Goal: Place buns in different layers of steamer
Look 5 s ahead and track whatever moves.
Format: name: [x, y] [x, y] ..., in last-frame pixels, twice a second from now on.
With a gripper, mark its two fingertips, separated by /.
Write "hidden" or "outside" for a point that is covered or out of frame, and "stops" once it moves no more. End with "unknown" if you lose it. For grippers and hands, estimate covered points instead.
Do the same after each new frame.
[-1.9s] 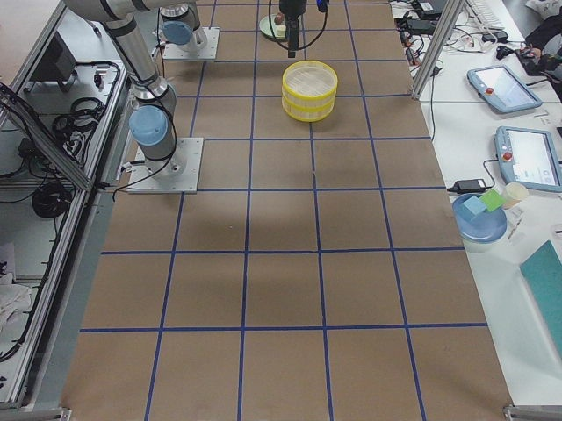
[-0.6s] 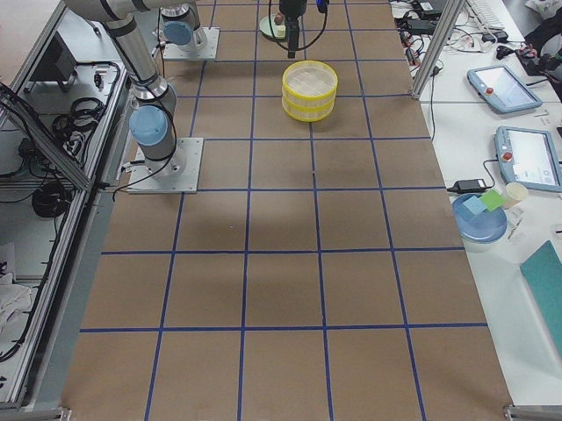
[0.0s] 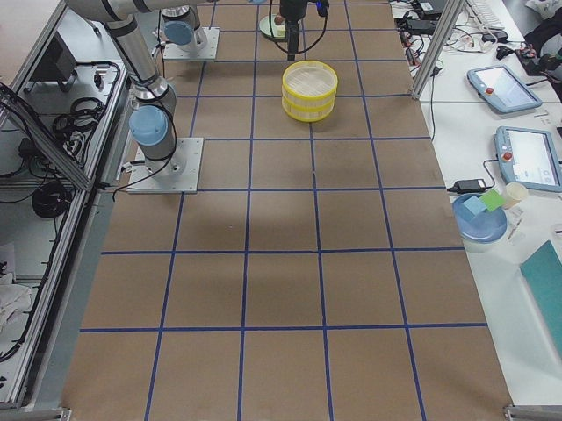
yellow upper steamer layer: [309, 85] [309, 85] [309, 85] [309, 85] [309, 85] [309, 84] [308, 79] [304, 68] [294, 53] [291, 51] [289, 54]
robot's left gripper: outside outside outside outside/[292, 9] [287, 11]/[289, 21] [284, 20]/[286, 29] [284, 25]/[286, 34] [283, 30]/[284, 35] [288, 22]/[289, 23] [301, 11]/[301, 11] [309, 24]/[309, 24]
robot's right gripper: [289, 45]/[291, 62] [296, 50]/[298, 66] [316, 56]/[318, 73] [315, 84]/[318, 99] [313, 92]/[314, 107] [313, 100]/[313, 103] [313, 94]/[314, 95] [304, 86]/[304, 87] [294, 71]/[294, 73] [293, 69]/[293, 70] [291, 73]/[291, 75]

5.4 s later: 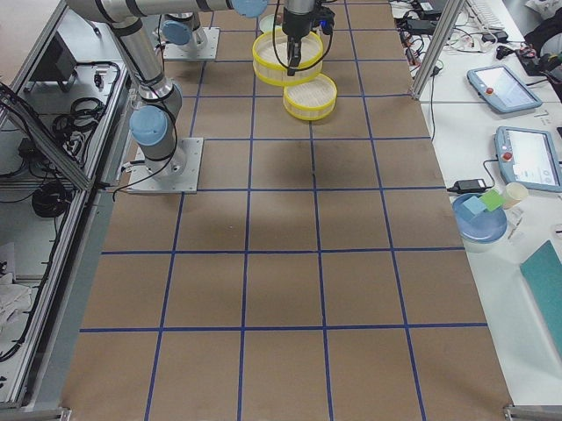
yellow upper steamer layer: [287, 58] [287, 59] [287, 59] [288, 60] [290, 62] [298, 64] [305, 66] [311, 70] [315, 75] [316, 79] [313, 82]
robot's left gripper: [312, 39]/[312, 39] [310, 59]/[310, 60] [311, 74]/[311, 74] [312, 75]/[316, 77] [312, 70]/[319, 74] [317, 55]/[323, 61] [315, 32]/[320, 41] [308, 9]/[309, 20] [293, 3]/[290, 12] [284, 4]/[278, 11] [284, 6]/[278, 14]
robot's right gripper: [291, 75]/[291, 76] [291, 75]/[291, 77] [291, 76]/[291, 77] [291, 76]/[291, 77] [291, 79]/[291, 80] [291, 80]/[291, 81] [304, 83]/[304, 84] [320, 86]/[321, 87] [321, 91]/[322, 93] [318, 96]/[318, 97] [317, 99]/[318, 101]

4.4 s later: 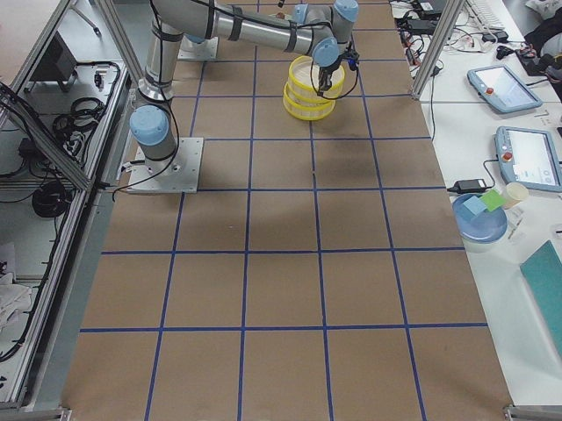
robot's left gripper: [284, 3]/[279, 11] [284, 5]/[277, 13] [285, 13]/[279, 21] [284, 15]/[278, 22] [284, 18]/[278, 24] [283, 19]/[278, 25] [281, 23]/[279, 25] [285, 23]/[285, 24] [292, 19]/[292, 20] [301, 20]/[301, 20] [311, 32]/[311, 32]
robot's right gripper: [319, 95]/[319, 97] [317, 99]/[318, 100] [317, 100]/[317, 101] [315, 102]/[315, 103] [316, 93]/[316, 98] [316, 62]/[318, 77] [305, 40]/[306, 56] [296, 42]/[295, 58] [293, 43]/[292, 59] stops

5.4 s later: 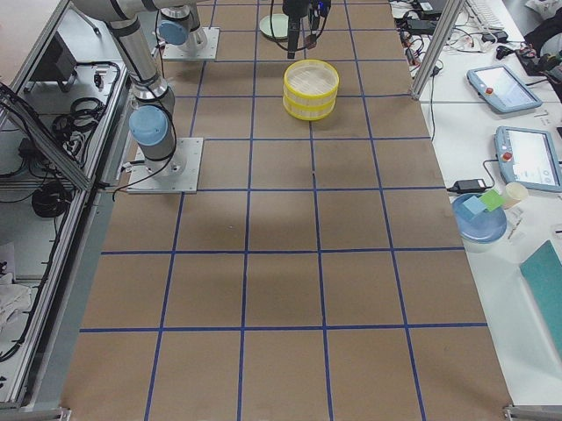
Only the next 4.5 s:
brown bun: [310, 41] [312, 58] [314, 73] [315, 75] stops
robot's left gripper: [313, 42]/[313, 43] [316, 56]/[317, 56] [316, 63]/[318, 64] [318, 53]/[323, 55] [323, 30]/[326, 35] outside/[315, 7] outside stops

